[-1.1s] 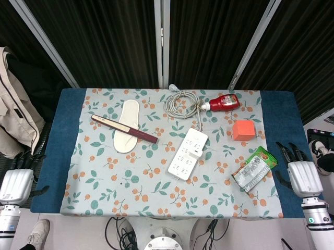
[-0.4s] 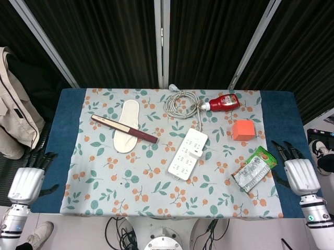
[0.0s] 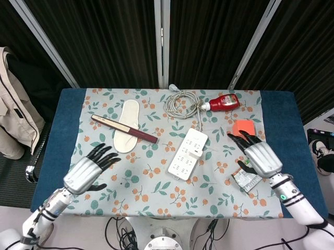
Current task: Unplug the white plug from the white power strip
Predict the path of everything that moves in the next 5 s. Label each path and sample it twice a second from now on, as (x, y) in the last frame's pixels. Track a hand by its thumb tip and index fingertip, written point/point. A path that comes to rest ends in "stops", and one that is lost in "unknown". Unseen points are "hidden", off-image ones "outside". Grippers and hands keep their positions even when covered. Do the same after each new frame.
white plug: (195, 153) (195, 153) (195, 153) (195, 153) (195, 153) (195, 153) (196, 153) (197, 153) (198, 152) (199, 150) (209, 149)
left robot hand: (106, 185)/(121, 159) (151, 194)/(175, 176) (162, 193)/(185, 176) (166, 193)/(188, 175) (166, 193)/(188, 174) (166, 194)/(188, 174) (167, 194)/(188, 174) (168, 194)/(189, 173) (170, 193)/(190, 171) (169, 191)/(190, 170) (161, 182)/(180, 159)
right robot hand: (239, 161)/(228, 134) (205, 159)/(187, 136) (198, 160)/(181, 141) (197, 159)/(181, 142) (196, 158)/(186, 147) (196, 158)/(188, 150) (196, 158)/(189, 151) (198, 158)/(190, 151) (199, 157)/(191, 150) (200, 156)/(193, 148) (209, 154)/(203, 146)

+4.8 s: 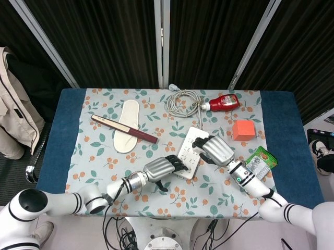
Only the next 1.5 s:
white plug: (200, 149) (220, 148) (218, 143) (216, 139)
left robot hand: (168, 191)/(188, 169) (153, 173)/(170, 148) (92, 163)/(93, 134) (56, 157)/(46, 125)
right robot hand: (200, 154)/(193, 146) (220, 154)/(214, 146) (245, 152)/(241, 132) (260, 151)/(257, 123)

